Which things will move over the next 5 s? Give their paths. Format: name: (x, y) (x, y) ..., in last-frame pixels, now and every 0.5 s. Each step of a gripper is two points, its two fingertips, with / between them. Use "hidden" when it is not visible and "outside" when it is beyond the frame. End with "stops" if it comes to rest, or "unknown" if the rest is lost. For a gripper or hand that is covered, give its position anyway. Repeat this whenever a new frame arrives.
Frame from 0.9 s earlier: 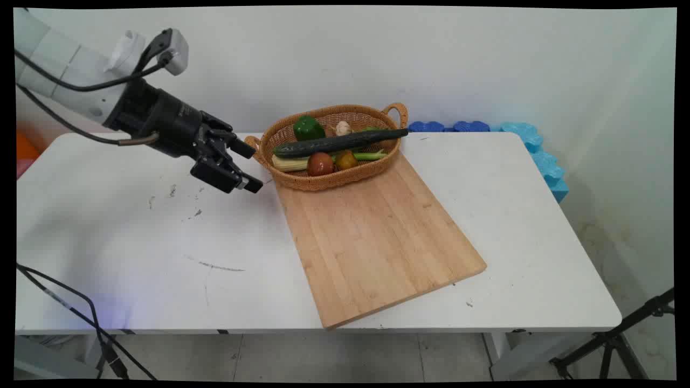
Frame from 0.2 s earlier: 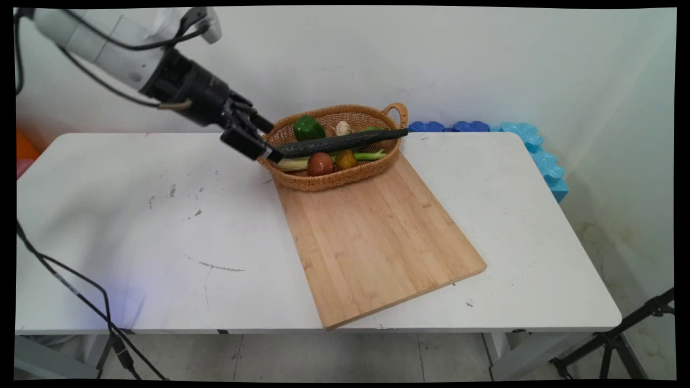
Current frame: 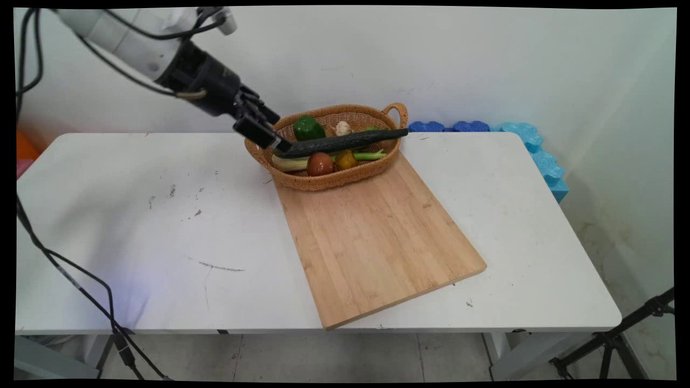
long dark green cucumber: (339, 142) (339, 142) (339, 142) (339, 142) (341, 139) (343, 136) (346, 123) (355, 112) (365, 117) (357, 152) (353, 180)
black two-finger gripper: (288, 148)/(277, 120) (298, 136)/(289, 112) (315, 138)/(306, 119) (328, 148)/(321, 132) (335, 146)/(329, 131) (341, 144)/(335, 130) (348, 131)/(342, 119) (359, 120)/(353, 108) (371, 125)/(366, 112) (363, 158)/(358, 146) (359, 186)/(354, 174)

